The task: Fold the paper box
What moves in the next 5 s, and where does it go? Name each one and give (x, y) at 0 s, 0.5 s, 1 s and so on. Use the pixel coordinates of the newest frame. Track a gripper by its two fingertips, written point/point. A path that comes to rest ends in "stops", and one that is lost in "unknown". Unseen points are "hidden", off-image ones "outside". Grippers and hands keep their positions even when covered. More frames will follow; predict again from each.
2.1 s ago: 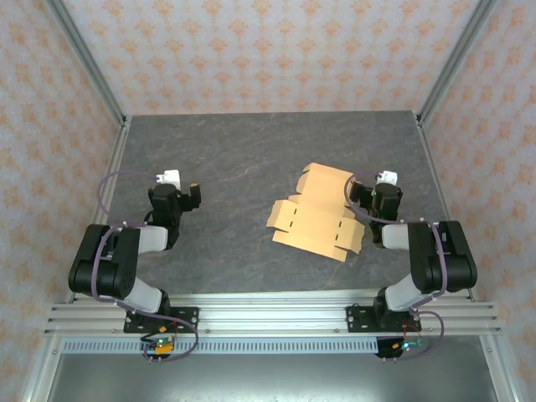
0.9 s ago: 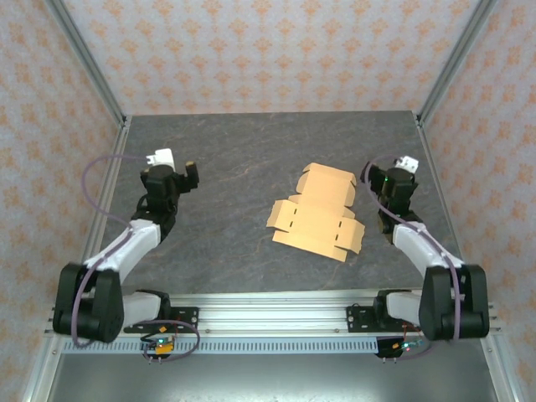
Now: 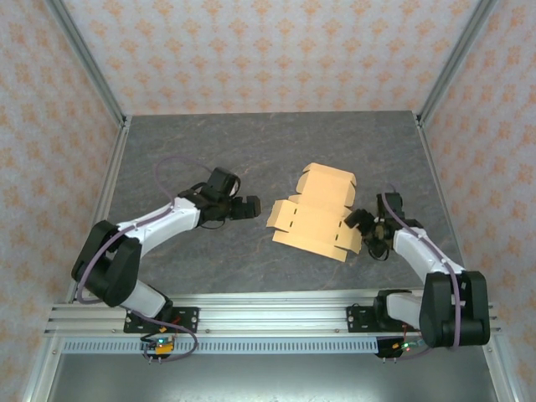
tan cardboard box: (317, 213) (266, 178) (254, 173) (252, 175) (252, 175) (256, 171) (267, 171) (280, 172) (294, 173) (287, 168) (270, 175)
robot's left gripper: (229, 211)/(256, 208) (207, 204)/(235, 197) (197, 207)/(223, 195) (204, 204)/(226, 188) (209, 204)/(230, 189) (206, 196)/(228, 178) (188, 196)/(206, 174) (192, 201)/(209, 180) (217, 202)/(238, 185) (216, 203)/(237, 186) (199, 181)/(223, 166)
robot's right gripper: (350, 223)/(368, 243) (293, 199)/(313, 210) (281, 186)/(299, 188) (265, 191)/(276, 192) (256, 198)/(260, 200) (267, 197)/(267, 197) (278, 180)/(284, 173) (270, 204)/(289, 191) (326, 193)/(342, 208) (310, 189)/(312, 192) (305, 172)/(306, 172)

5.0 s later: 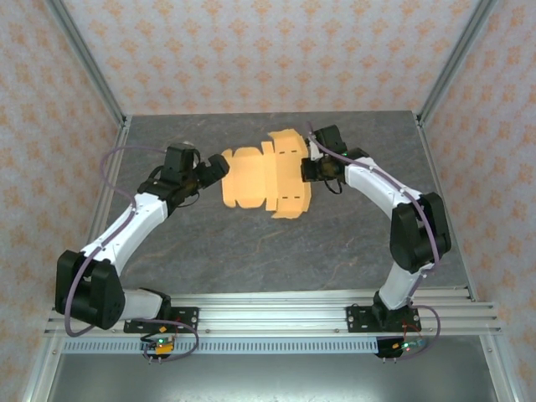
tan cardboard box: (270, 175) (286, 206) (293, 218) (293, 218) (294, 214) (295, 208) (296, 205) (296, 203) (296, 201) (285, 183) (284, 186)
robot's left gripper: (199, 180)/(223, 166) (206, 186)/(230, 175) (227, 188)/(249, 182) (254, 186)/(267, 185) (258, 193)/(259, 193) (255, 188)/(256, 188) (254, 189)/(255, 189) (251, 185)/(252, 185) (234, 181)/(247, 181) (212, 194)/(225, 191) (234, 191)/(246, 191)
robot's right gripper: (305, 172)/(306, 172) (304, 180)/(305, 177) (299, 177)/(316, 164) (308, 159)/(325, 170) (297, 161)/(303, 182) (290, 162)/(290, 175) (290, 149)/(290, 169) (289, 164)/(290, 174) (289, 166)/(289, 166) (279, 156)/(279, 156) (275, 163)/(275, 163)

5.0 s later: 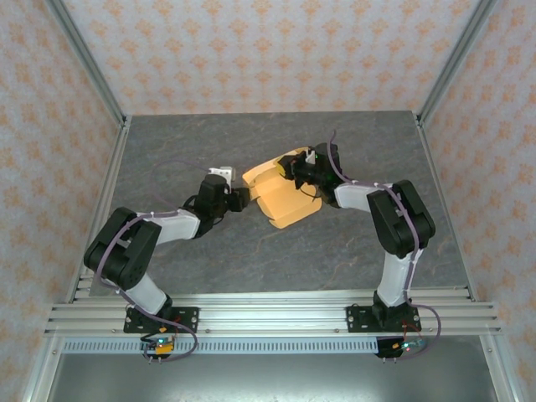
tan cardboard box: (284, 186) (287, 190) (289, 192) (288, 193) (284, 195) (283, 198) (281, 201) (280, 204) (276, 212) stops
robot's left gripper: (234, 191)/(246, 191) (247, 192)/(255, 194) (253, 192)/(260, 194) (254, 190)/(259, 191) (253, 189)/(259, 190) (257, 185)/(259, 185) (261, 185)/(262, 185) (261, 187)/(262, 187) (259, 190)/(259, 190) (260, 194)/(261, 194) (265, 189)/(268, 190)
robot's right gripper: (275, 163)/(275, 163) (274, 168)/(274, 168) (274, 169)/(274, 169) (271, 171)/(272, 171) (272, 174)/(272, 174) (275, 178)/(275, 180) (275, 183)/(277, 191) (289, 167)/(297, 179) (275, 173)/(288, 174) (272, 184)/(281, 184) (272, 186)/(280, 186)

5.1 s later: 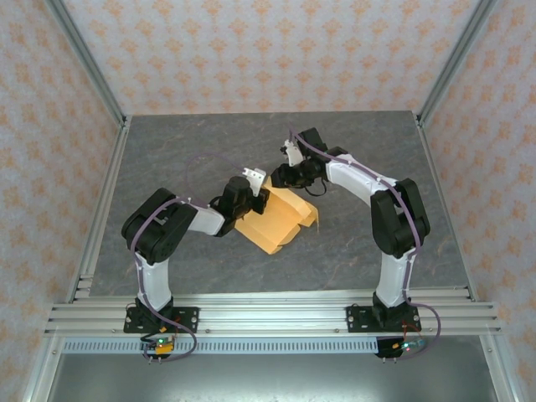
tan cardboard box: (273, 214) (273, 213) (273, 214) (265, 208) (263, 207) (262, 207) (259, 210) (261, 210) (265, 209) stops
robot's left gripper: (267, 189)/(268, 189) (268, 188)/(269, 188) (262, 191)/(263, 191) (250, 189)/(251, 189) (250, 189)/(251, 189) (250, 190)/(251, 190) (251, 191)/(251, 191) (253, 192)/(253, 192) stops
robot's right gripper: (272, 185)/(280, 185) (272, 185)/(282, 186) (298, 182)/(309, 184) (312, 183)/(326, 179) (302, 196)/(312, 187) (287, 195)/(292, 189) (282, 202)/(288, 193) (285, 214)/(292, 200) (298, 210)/(307, 195) (300, 205)/(306, 196) (288, 197)/(292, 191)

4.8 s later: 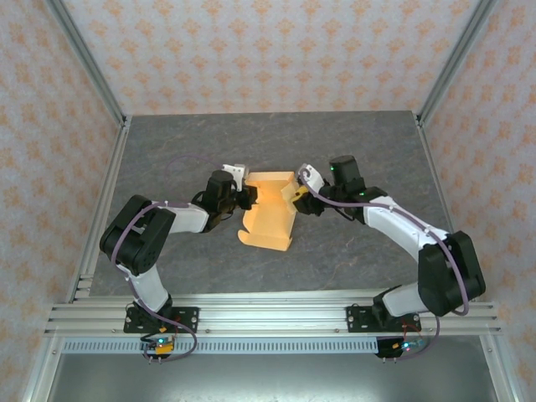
robot's right gripper: (293, 201)/(297, 195) (296, 194)/(302, 187) (301, 193)/(311, 180) (286, 188)/(295, 177) (292, 192)/(303, 178) (295, 198)/(310, 182) (294, 200)/(309, 182) (295, 193)/(309, 179) (294, 191)/(304, 181) (284, 188)/(295, 178) (290, 175)/(298, 172)

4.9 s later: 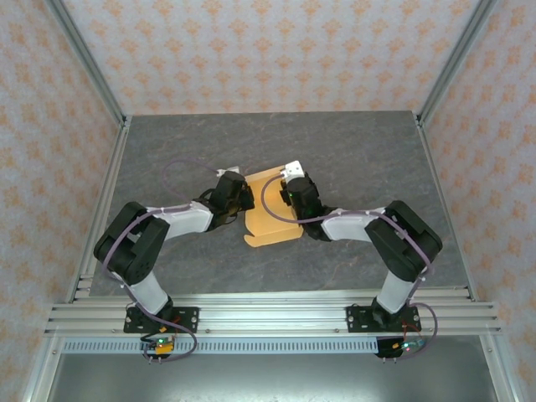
tan cardboard box: (271, 207) (271, 207) (265, 205) (265, 205) (266, 204) (268, 203) (269, 202) (268, 206) (267, 194) (267, 182) (266, 175)
robot's left gripper: (248, 195)/(249, 195) (245, 196)/(246, 195) (239, 196)/(240, 196) (237, 197)/(238, 196) (240, 196)/(241, 195) (239, 195)/(240, 195) (242, 194)/(243, 194) (239, 197)/(240, 197) (233, 194)/(234, 194) (233, 188)/(233, 188) (238, 190)/(238, 189)
robot's right gripper: (289, 177)/(299, 174) (287, 175)/(293, 174) (278, 181)/(295, 174) (280, 184)/(294, 173) (284, 182)/(296, 170) (274, 174)/(280, 169) (283, 167)/(288, 165) (279, 177)/(287, 174) (286, 162)/(305, 158) (295, 173)/(311, 182) (274, 191)/(285, 198)

